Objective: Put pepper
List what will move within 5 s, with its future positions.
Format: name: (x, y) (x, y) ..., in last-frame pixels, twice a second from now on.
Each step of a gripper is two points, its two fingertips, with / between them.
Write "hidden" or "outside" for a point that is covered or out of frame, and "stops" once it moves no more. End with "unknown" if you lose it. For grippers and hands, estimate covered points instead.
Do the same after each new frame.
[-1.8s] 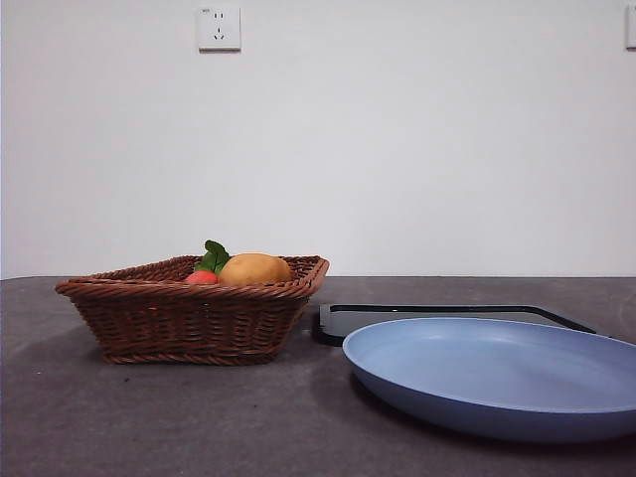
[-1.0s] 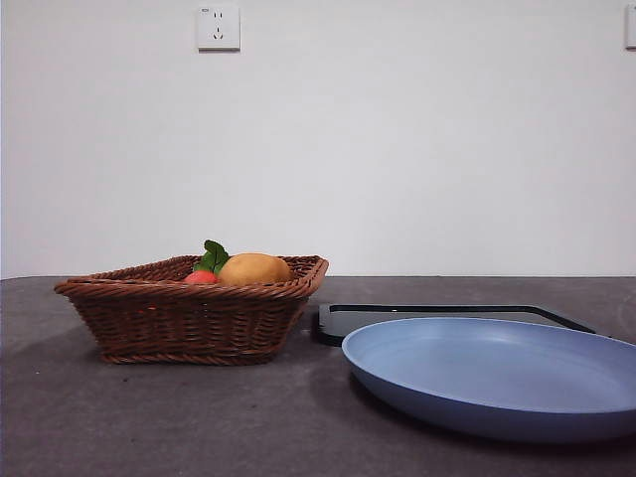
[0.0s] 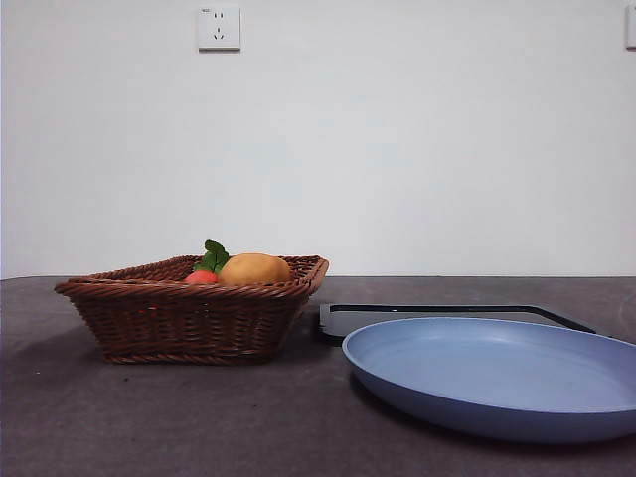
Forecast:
blue plate: (506, 379) (506, 379) (506, 379) (506, 379) (505, 381) (489, 224) (516, 92) (517, 85) (517, 86) (518, 86) (490, 165)
green pepper: hidden hidden hidden hidden hidden hidden hidden hidden hidden (241, 268) (259, 178)
left gripper: outside outside outside outside outside outside (166, 164)/(221, 146) (197, 287)/(246, 286) (193, 312)/(230, 311) (196, 299)/(227, 299) (216, 195)/(255, 200)
right gripper: outside outside (587, 213)/(634, 218) (575, 342)/(634, 345) (599, 360)/(614, 362) (588, 202)/(603, 206) (624, 75)/(634, 82) (625, 70)/(634, 78) (625, 70)/(634, 78) (625, 70)/(634, 78) (592, 147)/(602, 152)

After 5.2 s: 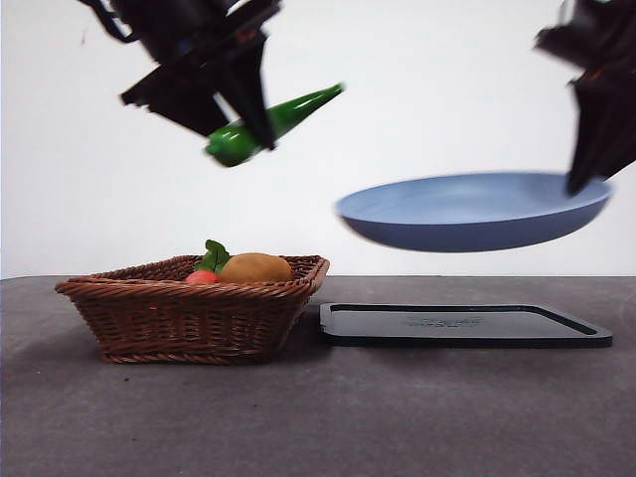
blue plate: (474, 212) (411, 222) (386, 226) (408, 237) (462, 267) (456, 307) stops
green pepper: (270, 124) (329, 174) (343, 209) (369, 220) (450, 260) (448, 299) stops
left gripper: (227, 142)/(270, 149) (286, 191)/(327, 202) (315, 179)/(360, 180) (329, 127)/(367, 107) outside outside outside outside outside outside outside
right gripper: (571, 194)/(582, 197) (513, 207)/(522, 210) (490, 211)/(499, 215) (508, 226)/(516, 228) (546, 266)/(554, 269) (538, 304)/(551, 307) (556, 152)/(589, 166) outside outside outside outside

